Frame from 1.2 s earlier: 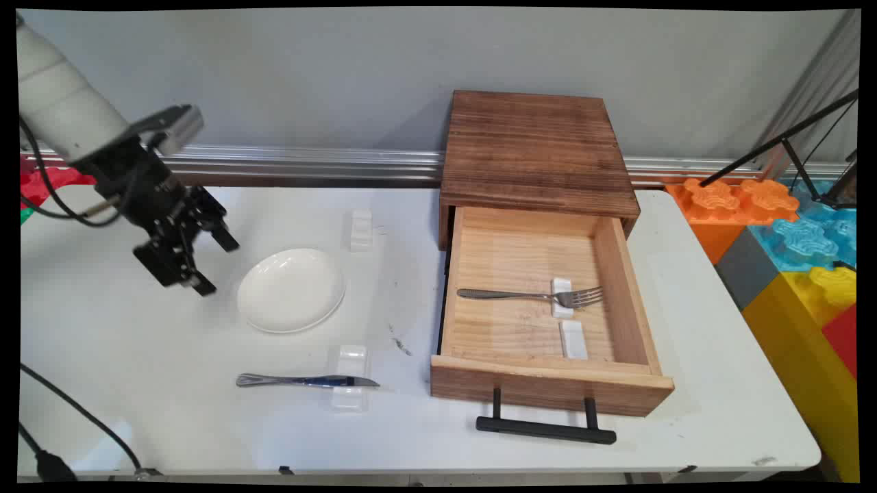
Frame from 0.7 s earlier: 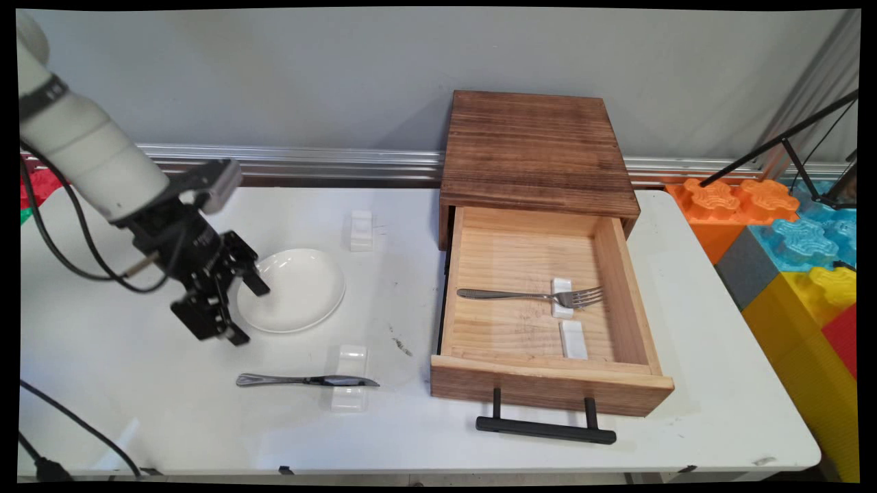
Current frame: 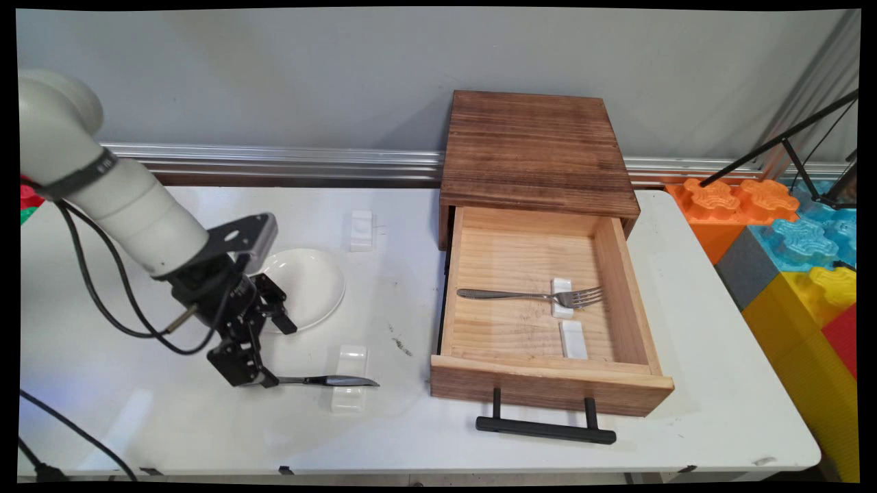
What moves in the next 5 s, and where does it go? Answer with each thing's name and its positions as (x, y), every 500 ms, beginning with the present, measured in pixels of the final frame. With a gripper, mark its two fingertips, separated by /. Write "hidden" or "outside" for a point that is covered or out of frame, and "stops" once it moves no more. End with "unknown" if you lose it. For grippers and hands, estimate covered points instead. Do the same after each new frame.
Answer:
silver table knife: (308, 381) (308, 381) (308, 381) (309, 380) (311, 372) (310, 361) (303, 338) (294, 306) (292, 272) (345, 249) (434, 246)
robot gripper: (271, 383)/(292, 330) (284, 396)/(301, 343) (293, 397)/(307, 351) (302, 396)/(312, 358) (305, 383)/(312, 362) (306, 368)/(310, 357) (300, 345)/(304, 333) (291, 315)/(295, 301) (287, 283)/(292, 268) (338, 262)/(342, 247) (424, 260)/(427, 245)

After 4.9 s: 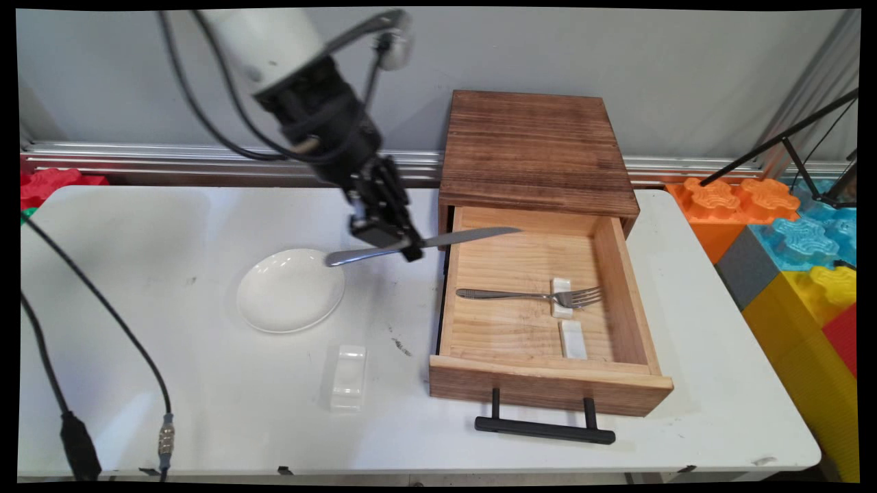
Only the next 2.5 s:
silver table knife: (423, 244) (500, 262) (548, 289) (556, 316) (550, 330) (542, 336)
robot gripper: (414, 257)/(417, 242) (491, 274)/(491, 259) (540, 301)/(540, 286) (548, 327)/(548, 313) (543, 339)/(543, 326) (537, 344)/(537, 331)

